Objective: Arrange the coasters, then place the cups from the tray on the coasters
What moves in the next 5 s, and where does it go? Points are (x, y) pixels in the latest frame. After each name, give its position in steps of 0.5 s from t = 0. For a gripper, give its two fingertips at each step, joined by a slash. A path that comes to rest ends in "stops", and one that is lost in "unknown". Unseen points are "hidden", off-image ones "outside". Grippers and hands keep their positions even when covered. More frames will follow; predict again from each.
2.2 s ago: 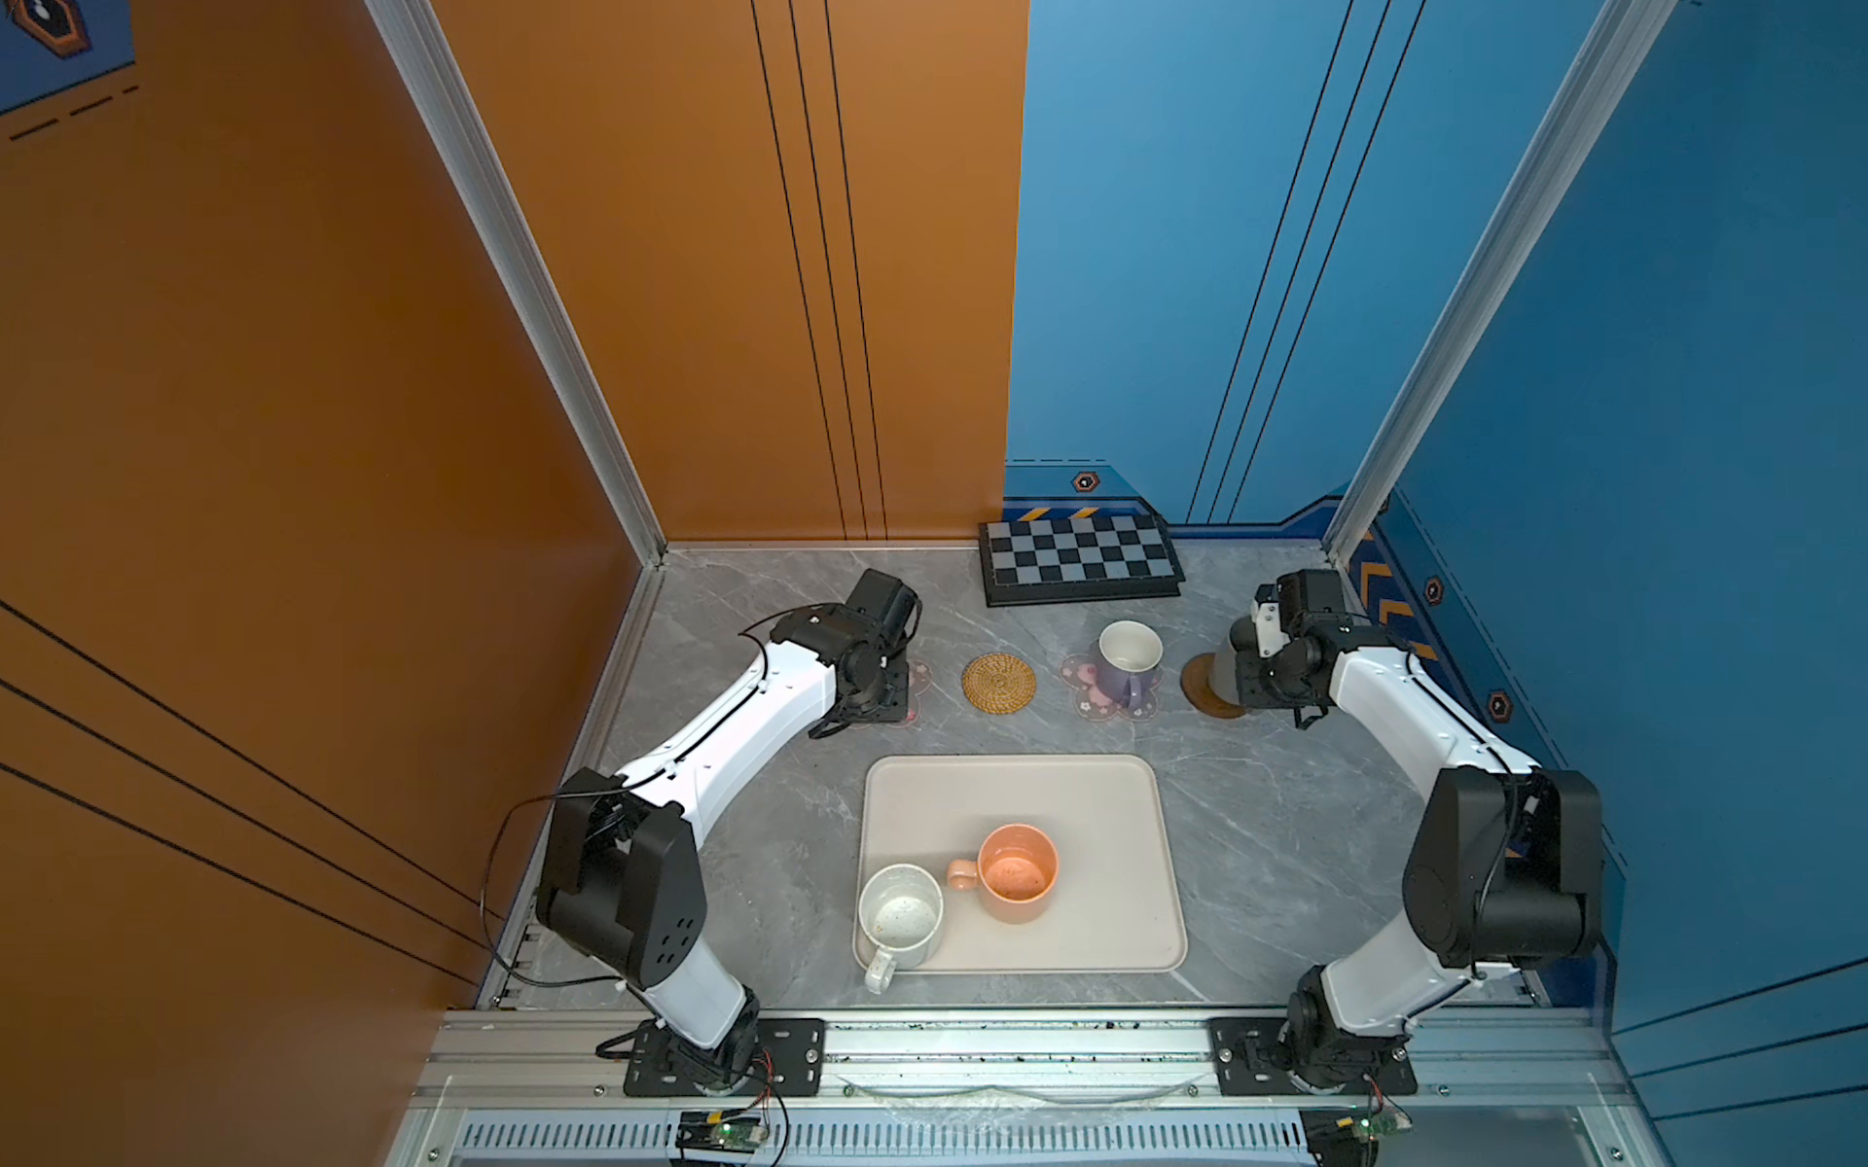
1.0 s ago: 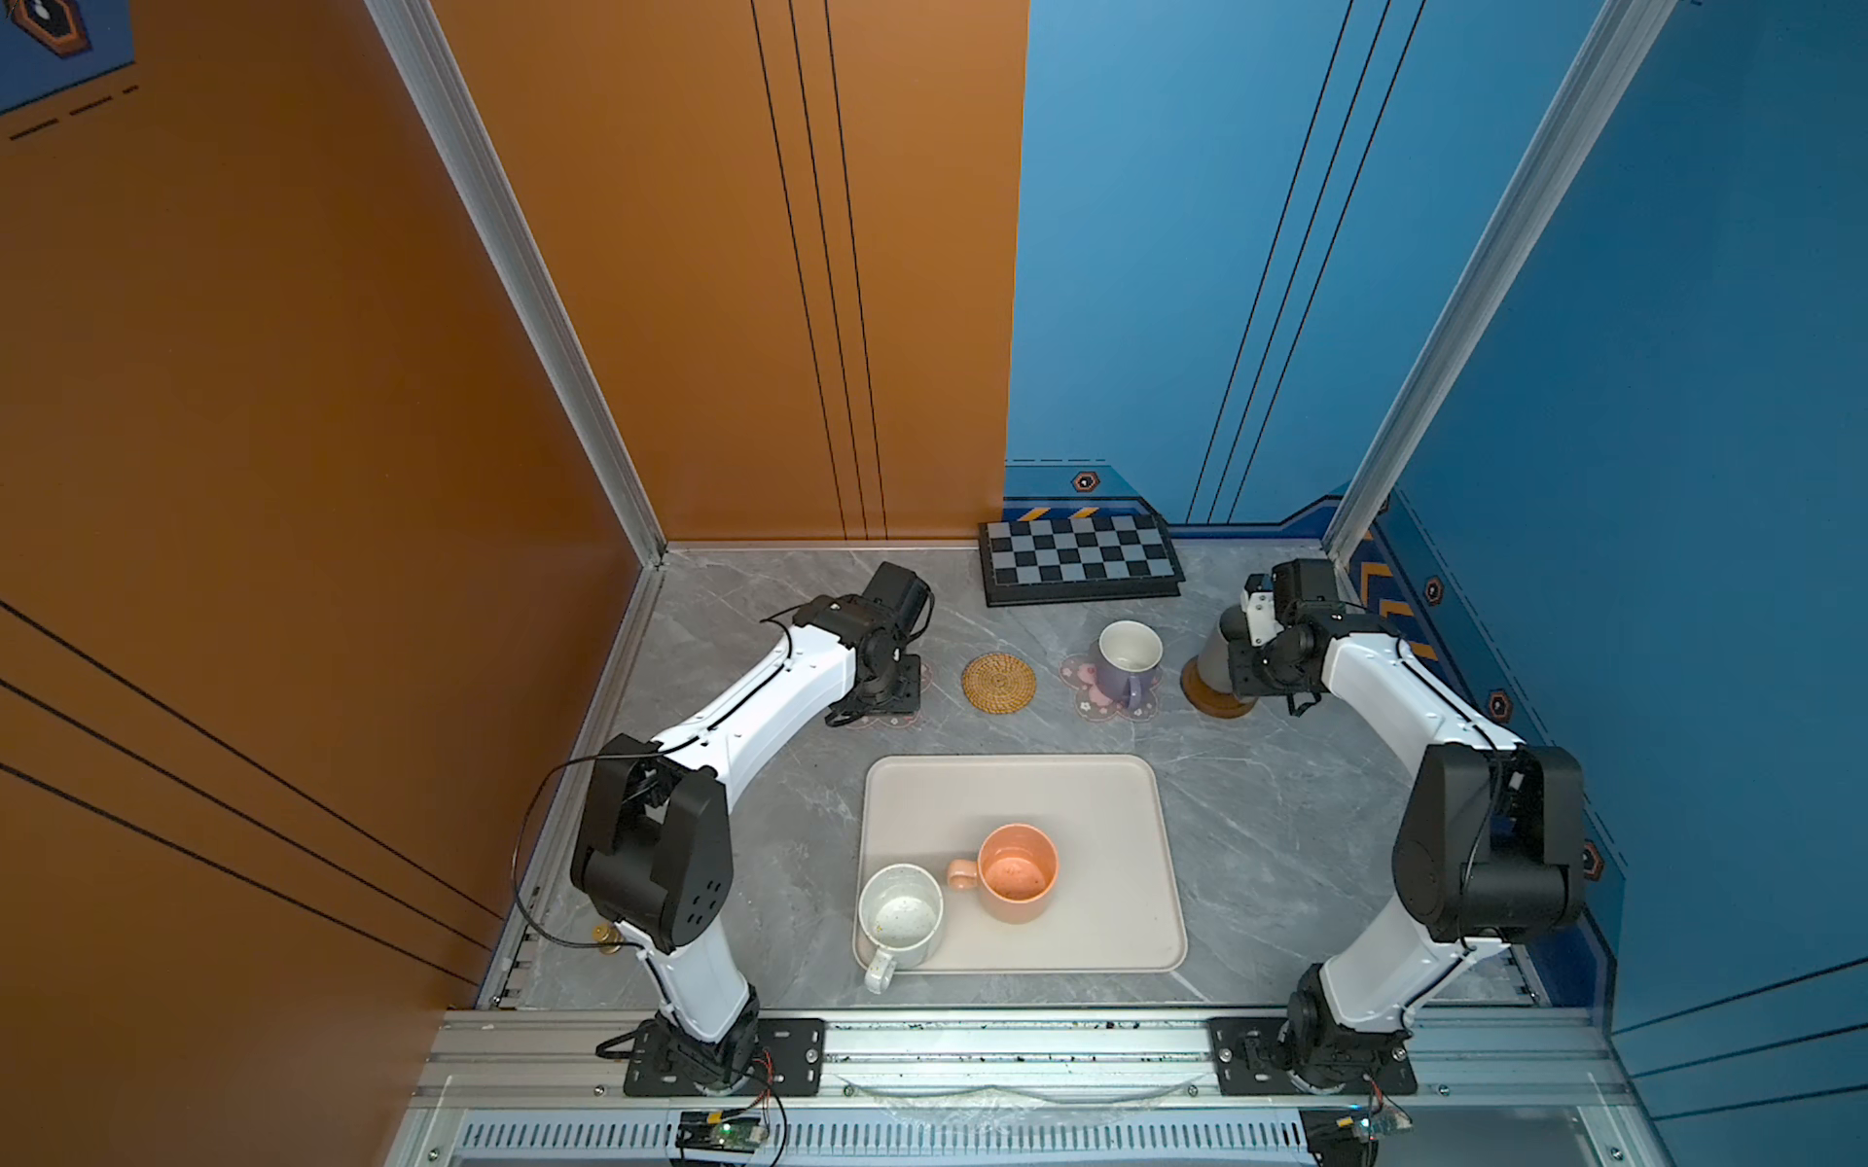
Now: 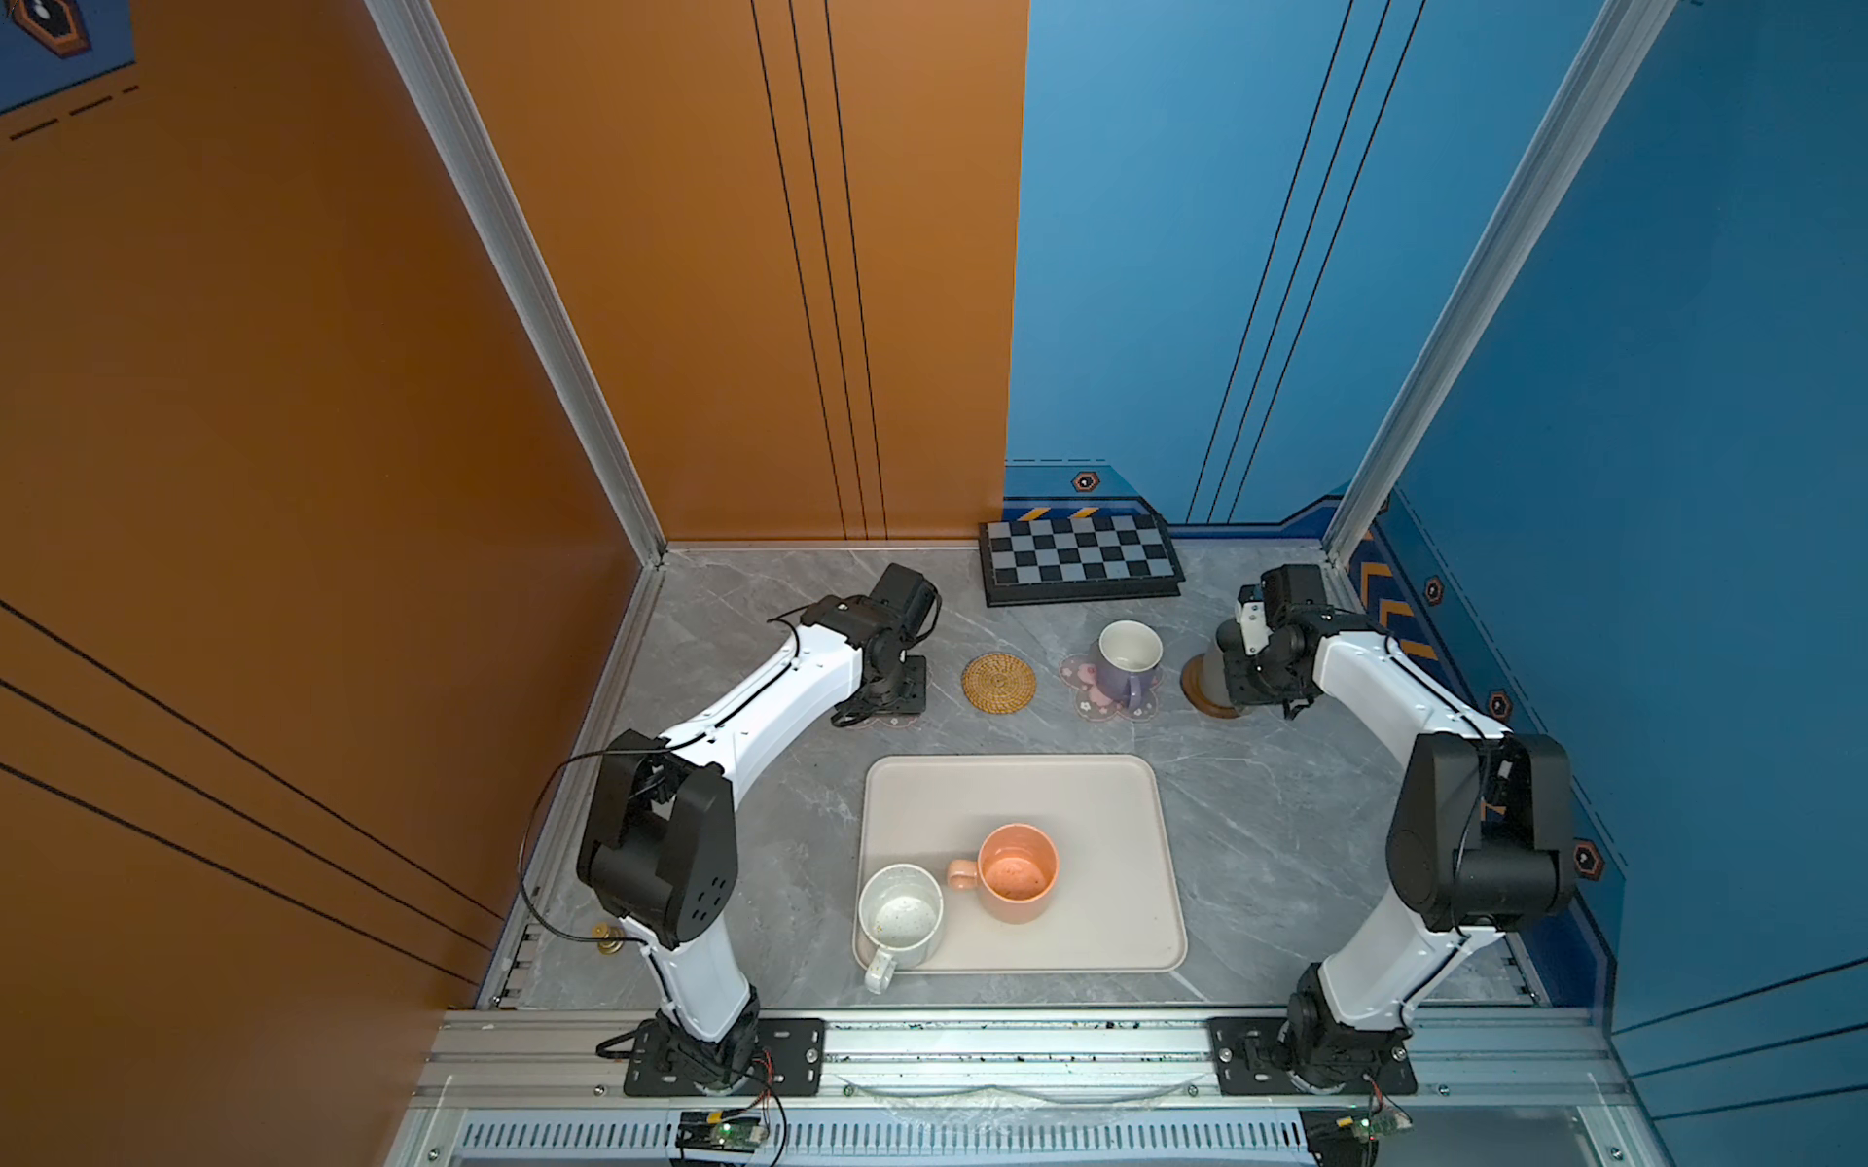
robot's left gripper: (875, 703)/(908, 703) (875, 703)/(908, 703) (875, 705)/(909, 704) (877, 706)/(910, 705) (880, 704)/(913, 704) (889, 725)/(926, 731) (894, 759)/(937, 777) (842, 810)/(892, 824) (820, 914)/(871, 935) (837, 965)/(887, 991) (842, 954)/(891, 973)
robot's right gripper: (1241, 688)/(1250, 687) (1242, 685)/(1250, 684) (1238, 683)/(1245, 683) (1237, 684)/(1247, 683) (1234, 674)/(1265, 674) (1238, 652)/(1278, 651) (1232, 673)/(1282, 672) (1233, 676)/(1286, 675) (1224, 688)/(1277, 688) (1217, 685)/(1269, 685) (1210, 683)/(1261, 682)

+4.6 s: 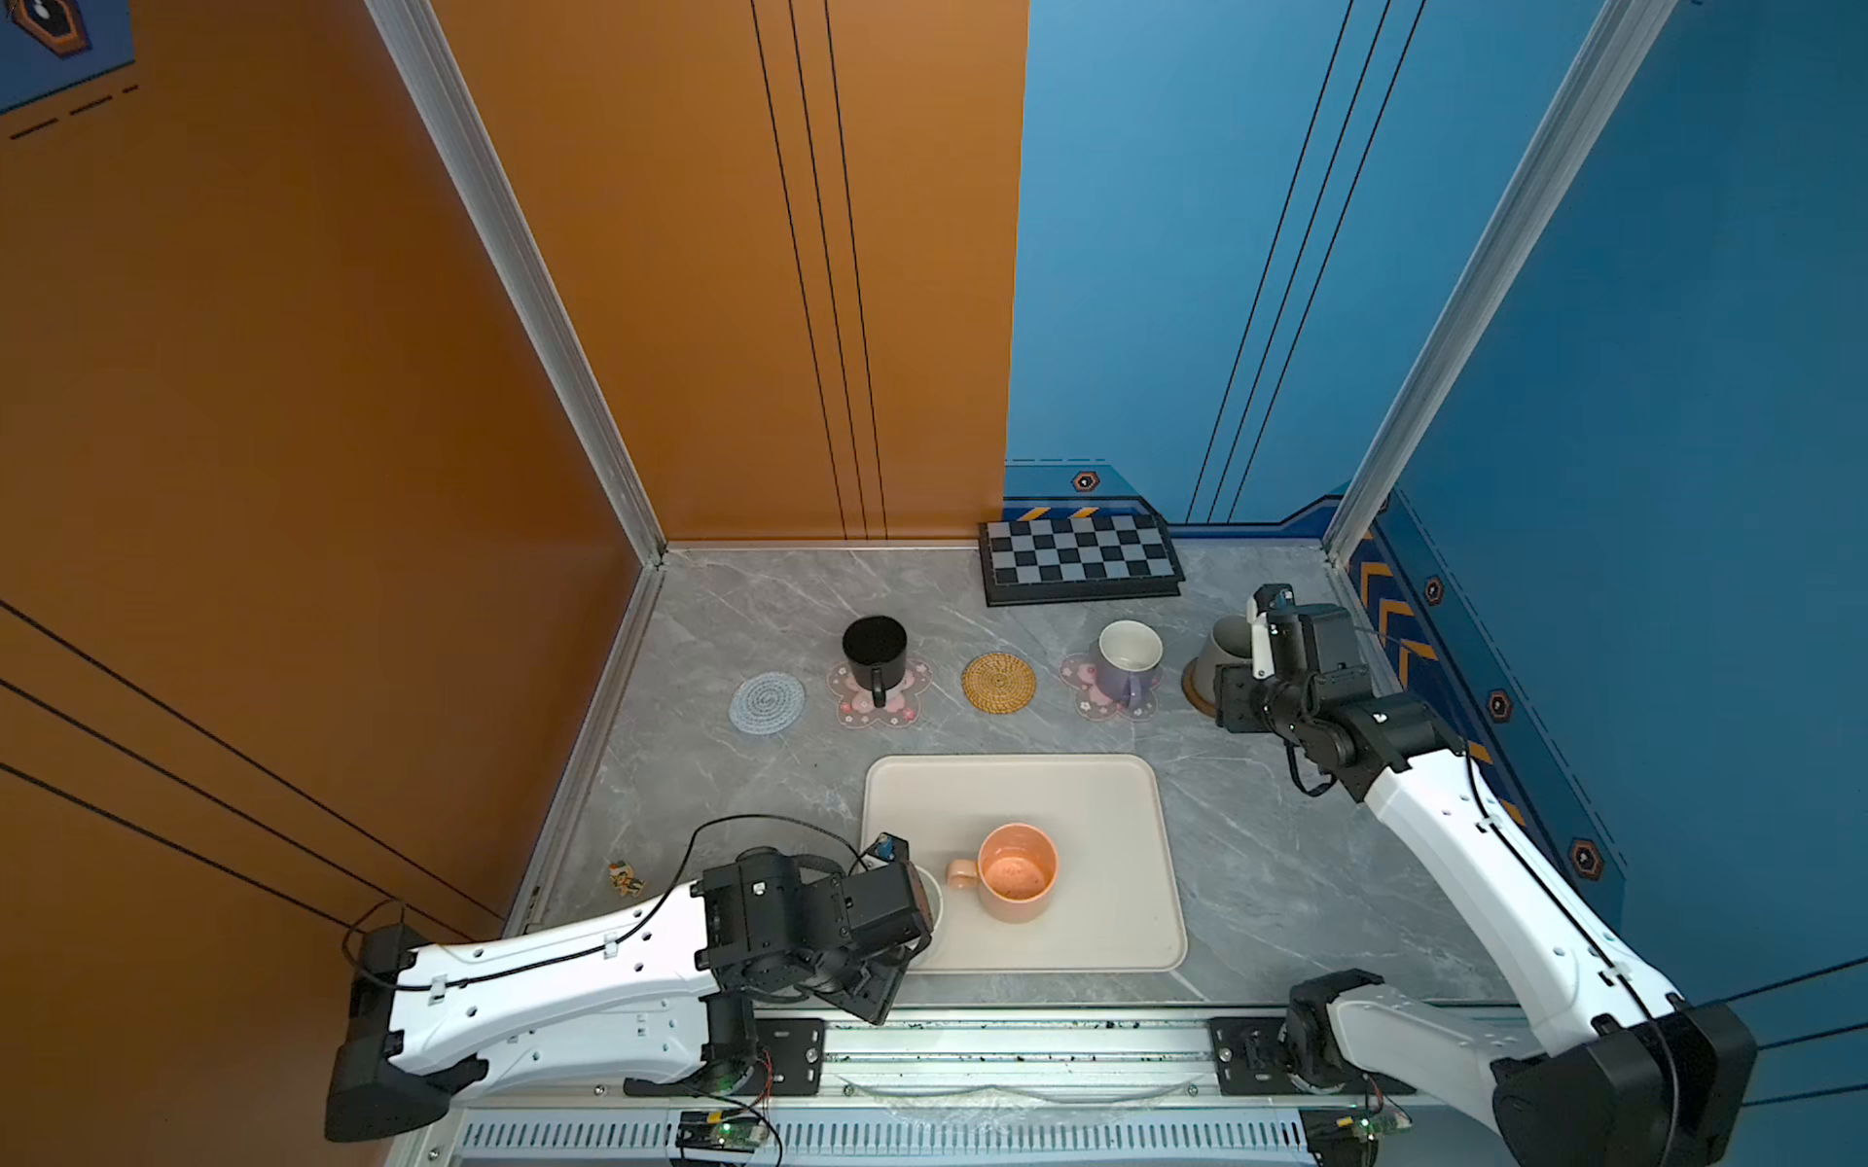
white speckled mug: (899, 916) (900, 907) (901, 899) (902, 884) hidden hidden hidden hidden hidden hidden (902, 834)
robot's left gripper: (845, 964)/(895, 988) (838, 951)/(887, 968) (821, 932)/(866, 942) (839, 903)/(881, 917) (870, 896)/(894, 906) (883, 892)/(895, 897) (883, 889)/(896, 893) (870, 881)/(883, 885) (876, 878)/(889, 882) (882, 883)/(897, 886) (843, 880)/(920, 892)

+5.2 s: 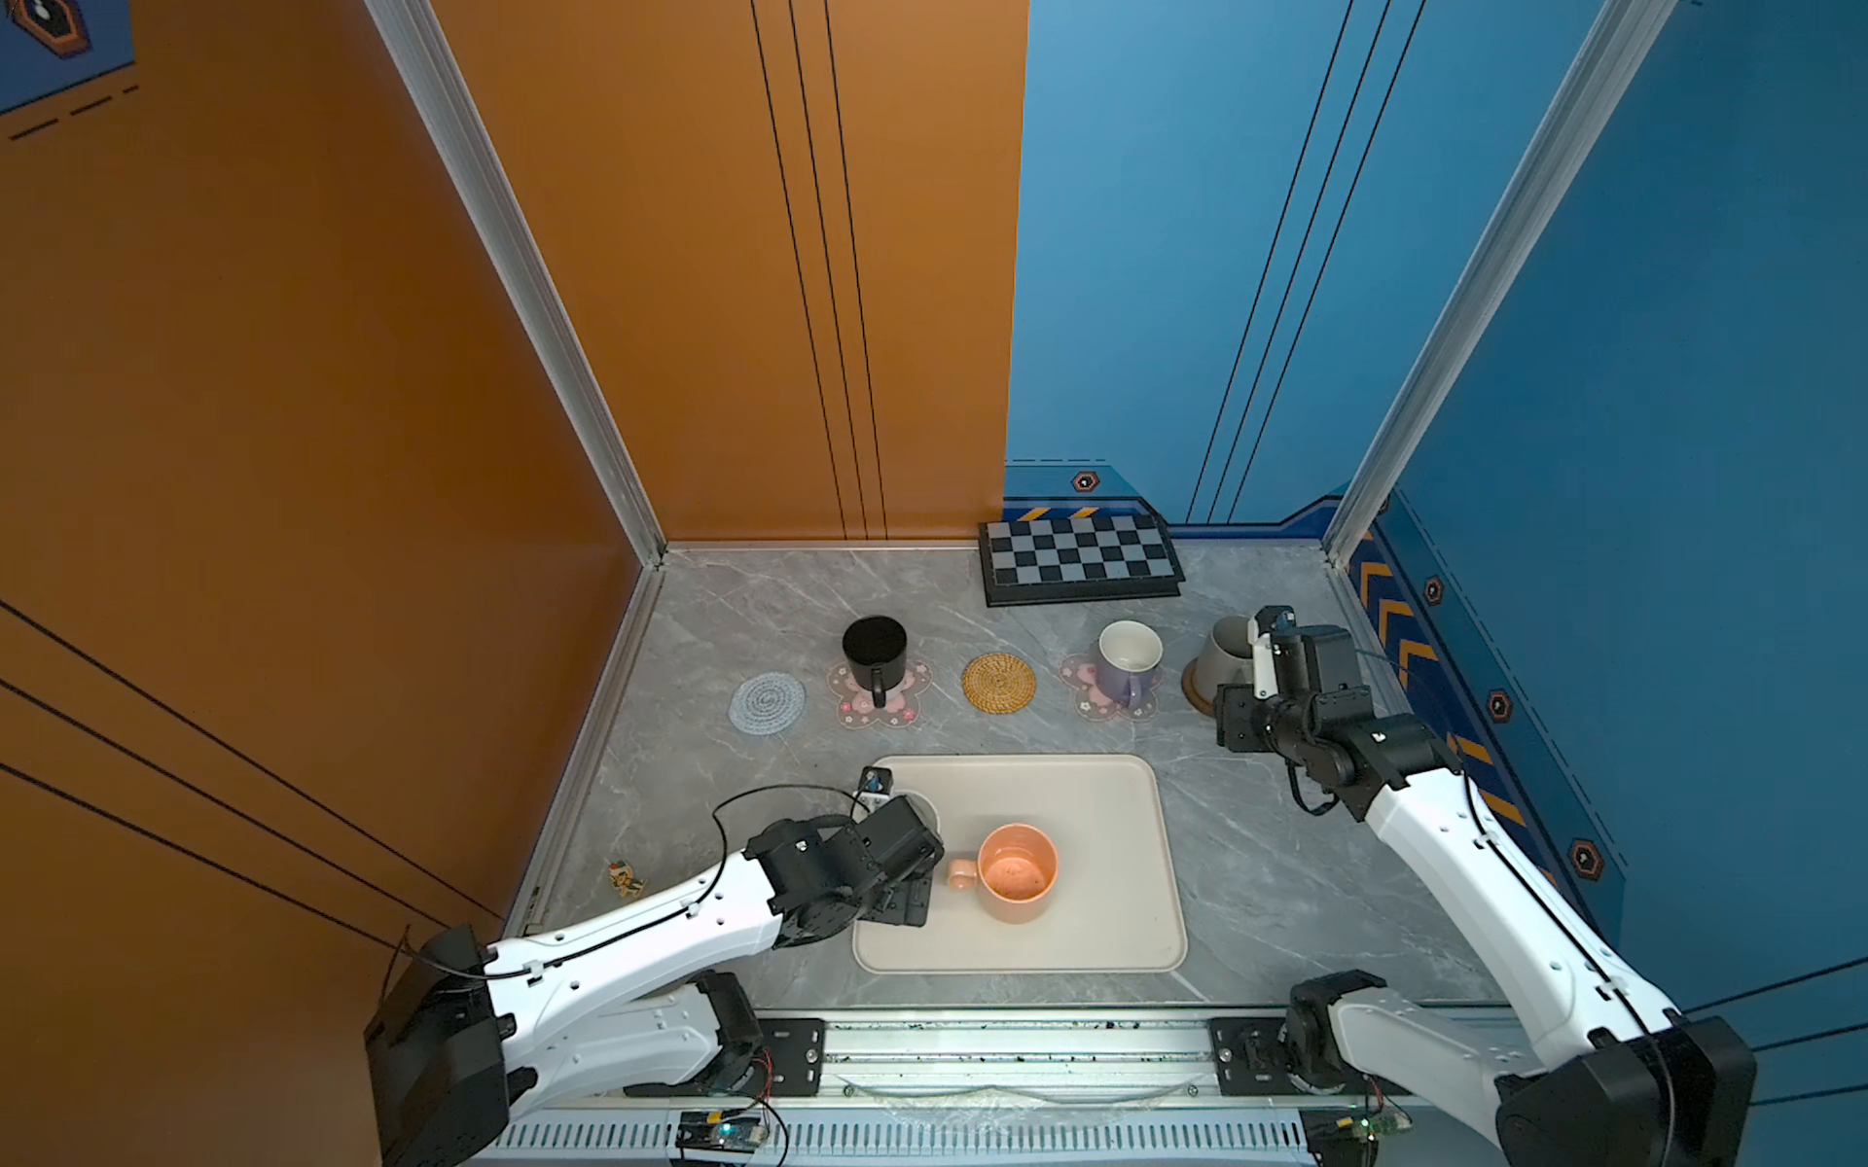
white speckled mug: (902, 834) (902, 834) (902, 834) (902, 834) (902, 834) (902, 834) (902, 834) (902, 834) (895, 829) (883, 824) (870, 814)
robot's left gripper: (841, 874)/(917, 885) (821, 844)/(900, 854) (785, 808)/(866, 802) (816, 793)/(891, 798) (845, 800)/(916, 805) (842, 853)/(912, 862) (852, 877)/(908, 884) (870, 874)/(911, 878) (889, 871)/(898, 871) (879, 877)/(891, 877) (860, 869)/(873, 870)

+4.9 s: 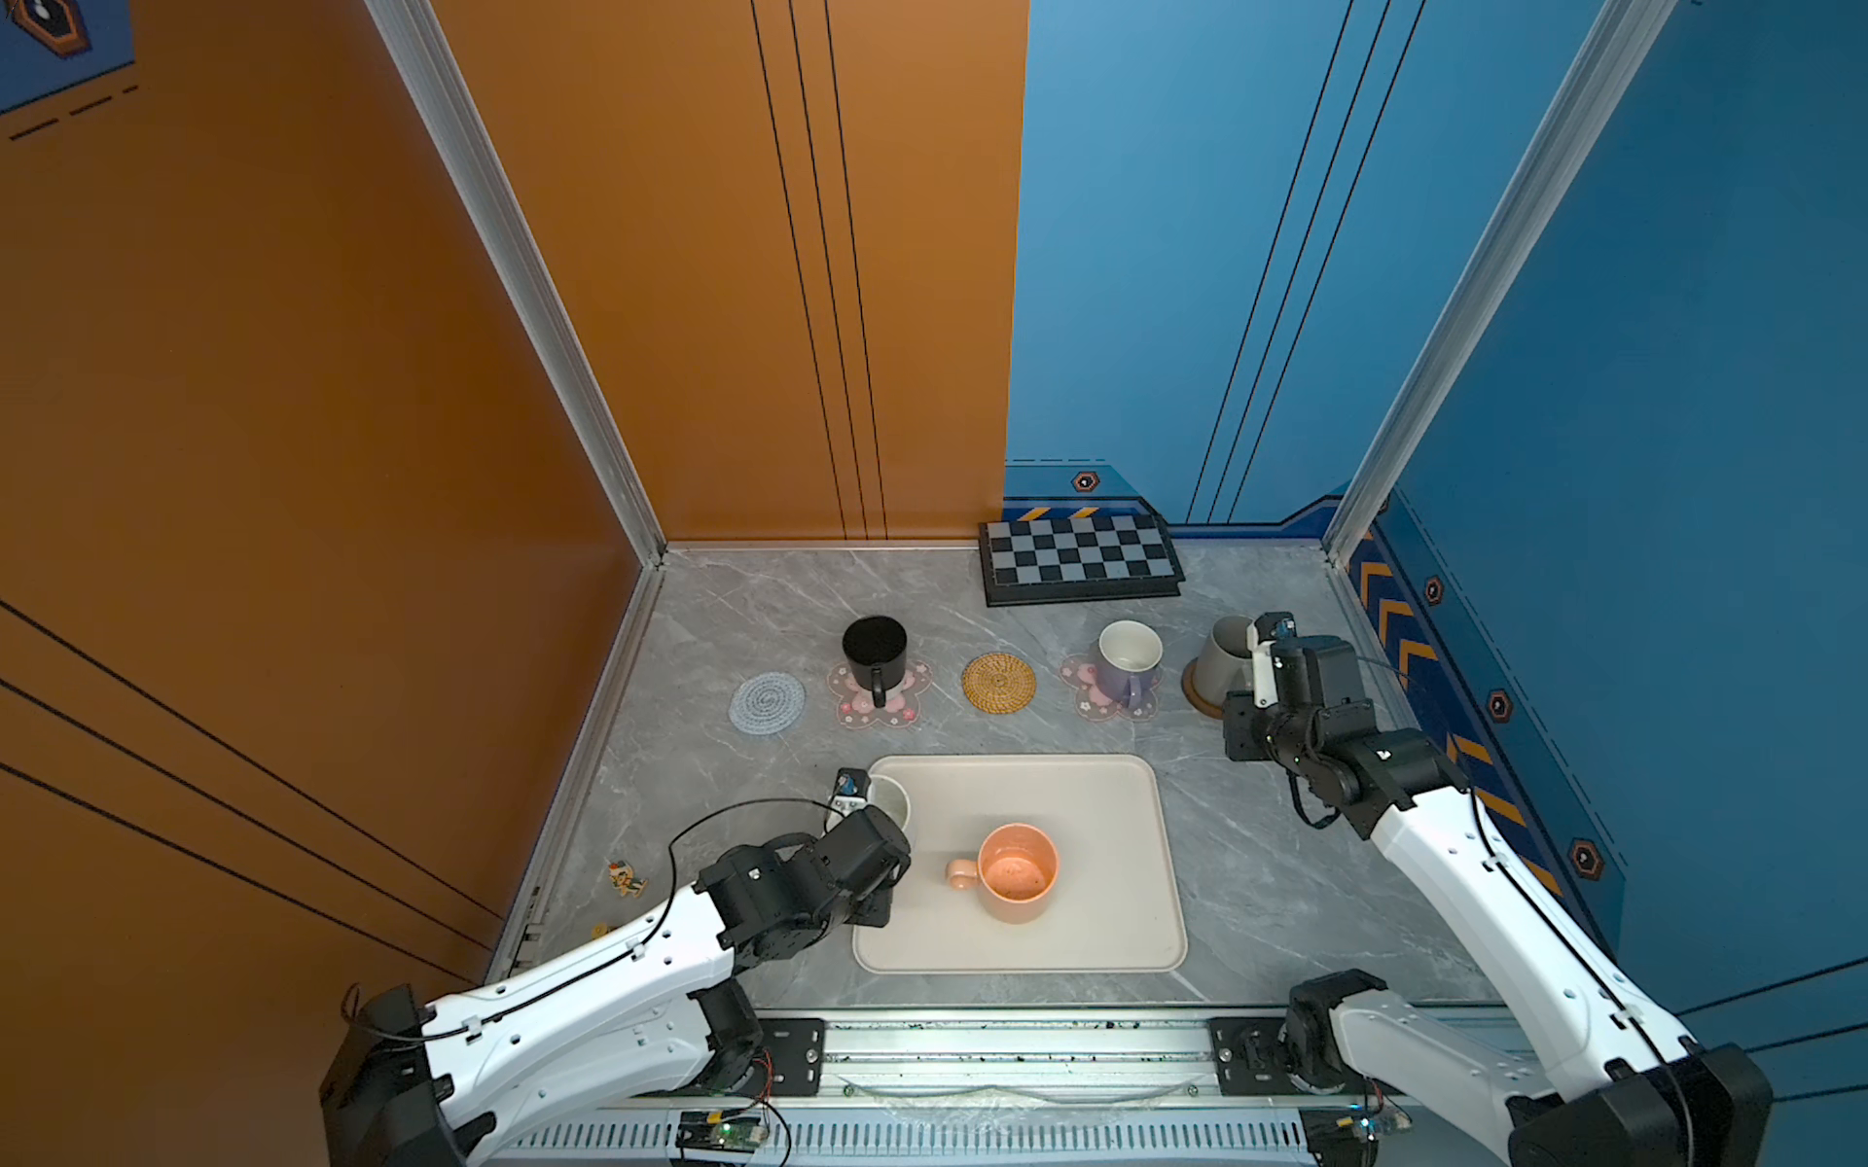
white speckled mug: (873, 820) (852, 773) (808, 732) (779, 711) (753, 670) (753, 654) (756, 654) (756, 664) stops
robot's left gripper: (862, 871)/(875, 872) (842, 825)/(855, 826) (795, 784)/(808, 784) (772, 761)/(785, 760) (754, 712)/(766, 710) (754, 683)/(765, 681) (758, 688)/(769, 685) (758, 698)/(769, 696) stops
robot's right gripper: (1224, 709)/(1258, 709) (1214, 706)/(1248, 705) (1204, 683)/(1237, 683) (1193, 666)/(1228, 668) (1179, 660)/(1218, 662) (1172, 658)/(1210, 660) stops

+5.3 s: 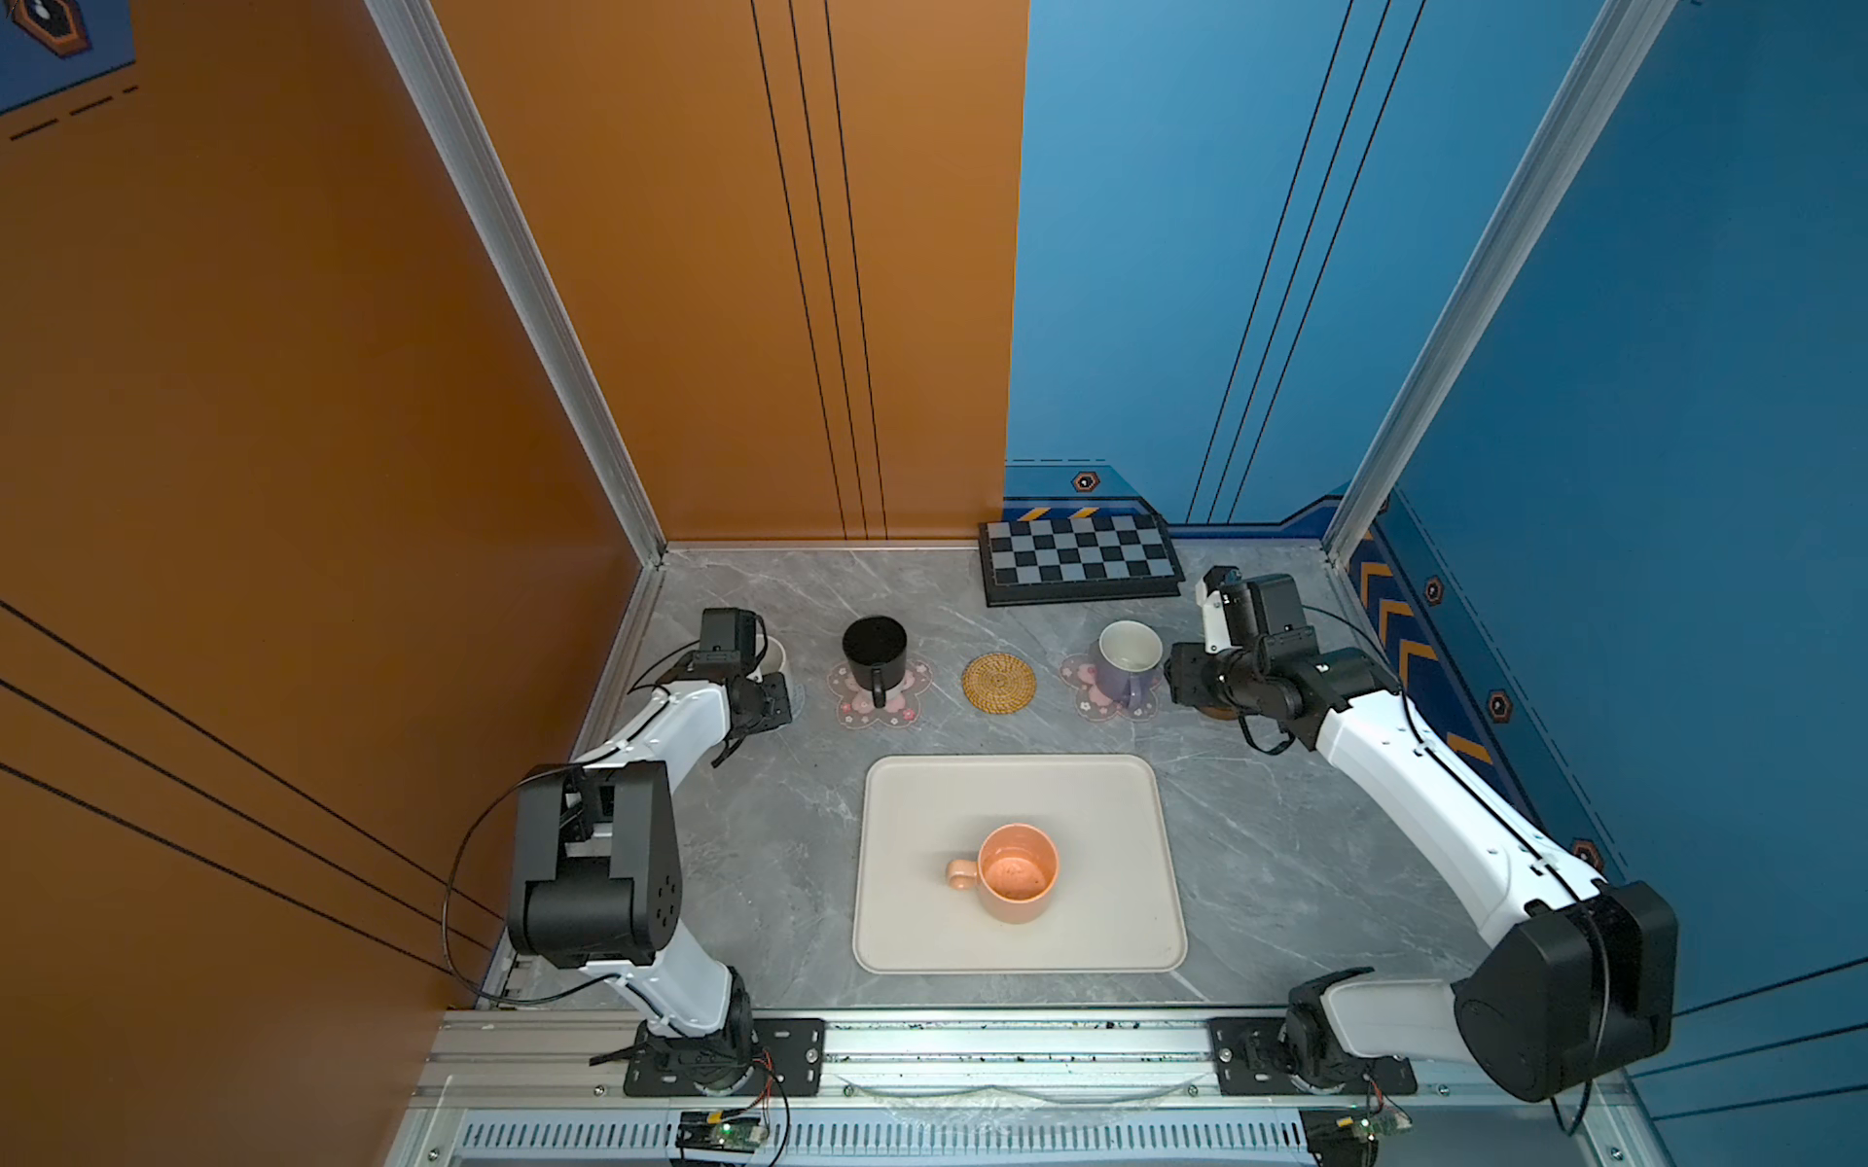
robot's left gripper: (759, 713)/(770, 710) (757, 714)/(768, 711) (748, 718)/(763, 714) (739, 721)/(762, 715) (735, 726)/(764, 718) (780, 738)/(809, 734) (846, 794)/(861, 795) (913, 872)/(921, 875) (949, 893)/(956, 895) (968, 875)/(972, 876) (969, 856)/(973, 857)
robot's right gripper: (1166, 669)/(1206, 670) (1168, 673)/(1209, 674) (1168, 674)/(1209, 674) (1166, 675)/(1208, 676) (1175, 672)/(1220, 673) (1177, 694)/(1221, 697) (1160, 715)/(1204, 714) (1121, 726)/(1164, 721) (1094, 739)/(1135, 732) stops

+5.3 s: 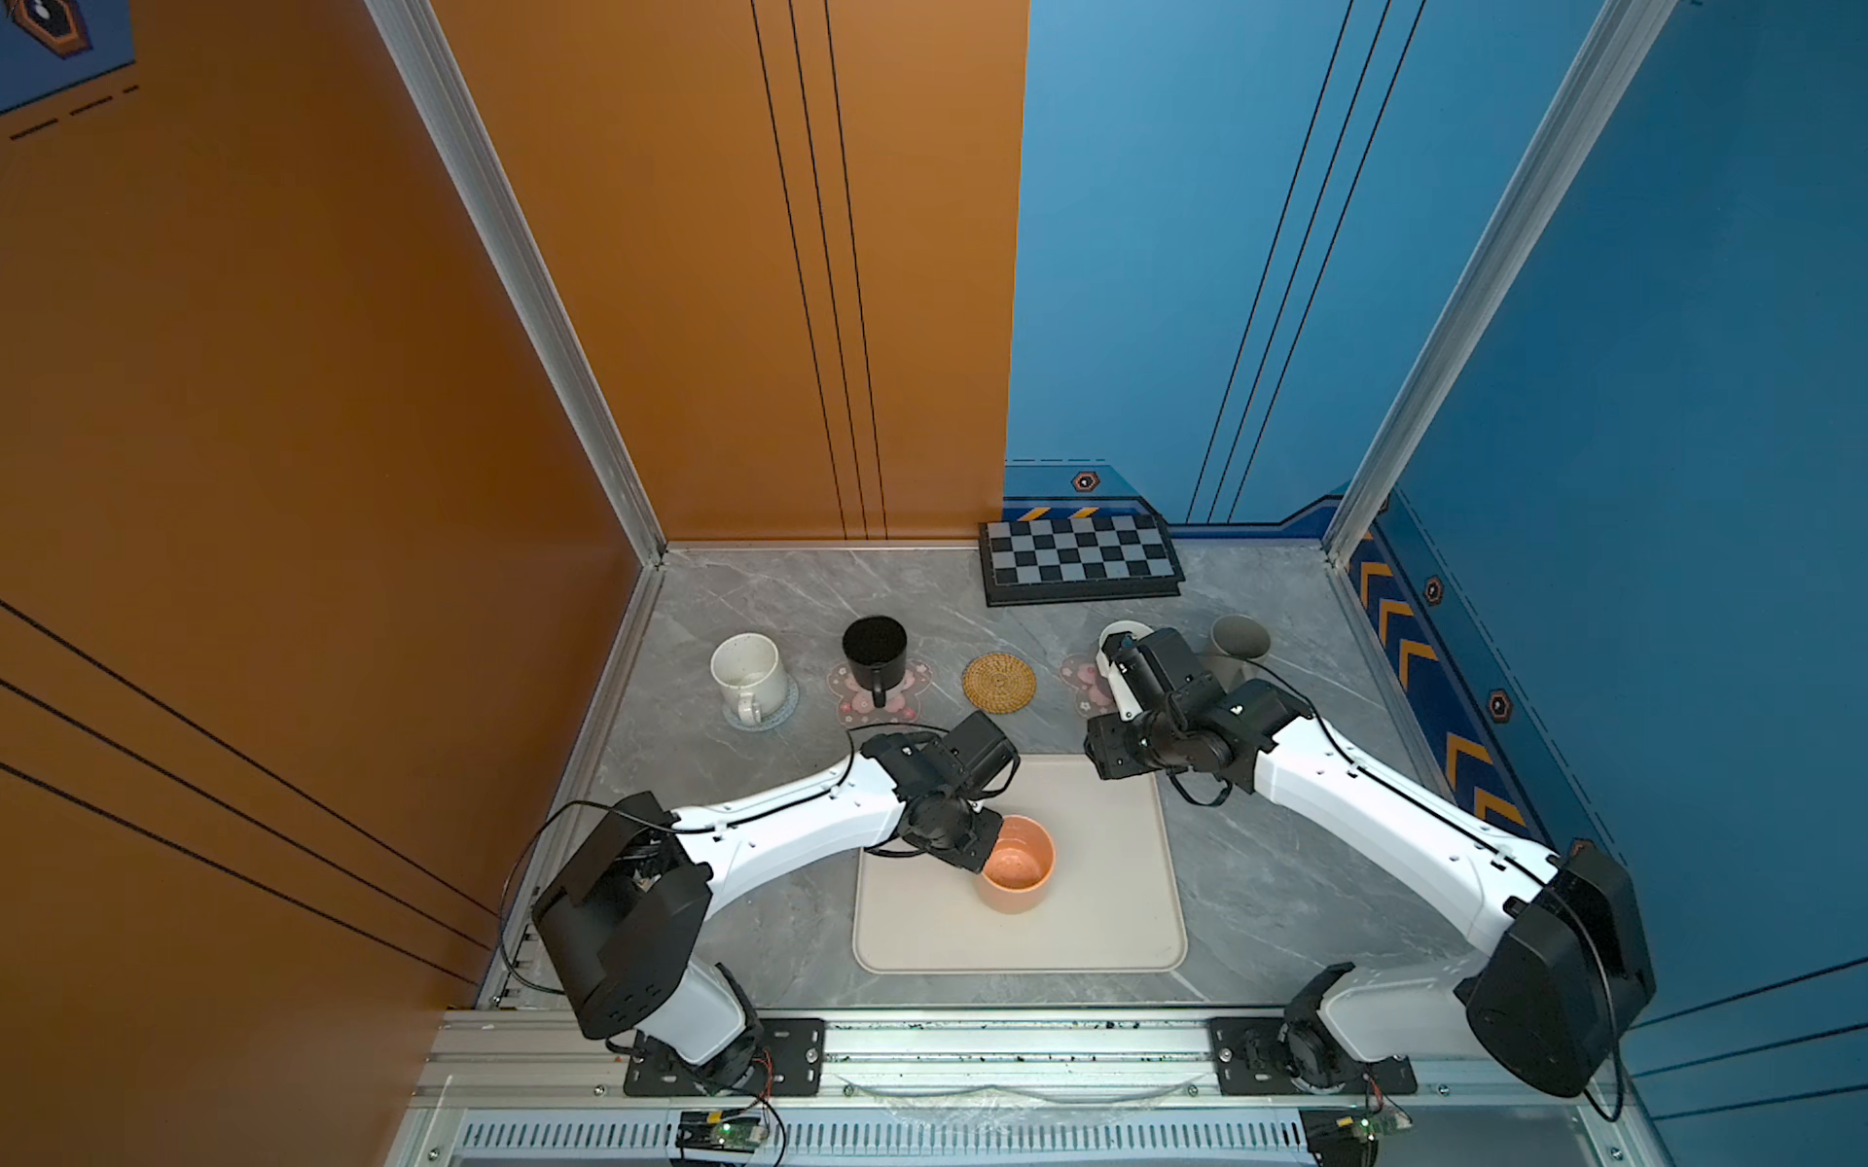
orange mug: (1013, 861) (1019, 855) (1021, 854) (1027, 851) (1034, 851) (1043, 857) (1045, 858) (1046, 858) (1053, 863) (1061, 872) (1065, 872)
robot's left gripper: (970, 845)/(973, 847) (986, 826)/(988, 828) (983, 812)/(983, 812) (1013, 807)/(1014, 808) (1034, 799)/(1035, 799) (1069, 807)/(1070, 808) (1055, 801)/(1056, 802) (993, 763)/(994, 764) (950, 792)/(951, 793) (957, 799)/(958, 800) (954, 805)/(957, 807)
robot's right gripper: (1087, 749)/(1127, 741) (1089, 754)/(1128, 745) (1094, 760)/(1134, 750) (1094, 760)/(1134, 751) (1096, 771)/(1135, 761) (1101, 785)/(1138, 773) (1093, 800)/(1129, 786) (1077, 801)/(1110, 789) (1074, 829)/(1107, 814) (1105, 875)/(1141, 862) (1129, 878)/(1169, 869)

